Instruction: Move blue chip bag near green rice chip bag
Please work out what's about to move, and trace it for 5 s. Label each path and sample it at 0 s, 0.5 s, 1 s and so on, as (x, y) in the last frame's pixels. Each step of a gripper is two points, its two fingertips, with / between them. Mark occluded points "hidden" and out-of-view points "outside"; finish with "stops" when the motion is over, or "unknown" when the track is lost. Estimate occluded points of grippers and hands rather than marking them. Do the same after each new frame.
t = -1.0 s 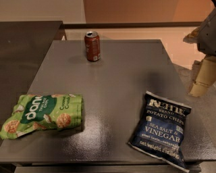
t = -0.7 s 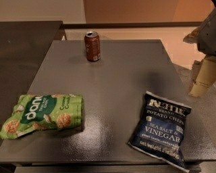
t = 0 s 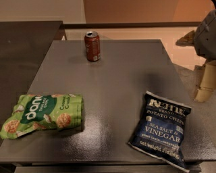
blue potato chip bag: (161, 130) (161, 130) (161, 130) (161, 130) (161, 130) (161, 129) (158, 126) (151, 120) (143, 114) (126, 113) (112, 114)
robot gripper: (176, 44)/(198, 101) (171, 57)/(208, 117) (168, 73)/(212, 136) (159, 88)/(208, 151) (149, 99)/(199, 161) (143, 105)/(189, 159) (145, 115)/(175, 148) (140, 111)/(163, 137) (135, 107)/(152, 126) (119, 106)/(134, 126) (106, 106)/(120, 127)

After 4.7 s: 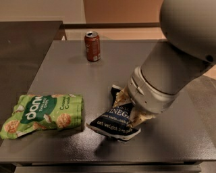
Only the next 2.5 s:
blue potato chip bag: (120, 114) (108, 114) (100, 113) (94, 110) (92, 113) (98, 129)
robot gripper: (113, 106)/(128, 126) (102, 106)/(115, 127) (94, 105)/(106, 126) (88, 103)/(99, 124) (86, 105)/(98, 127) (77, 86)/(108, 142)

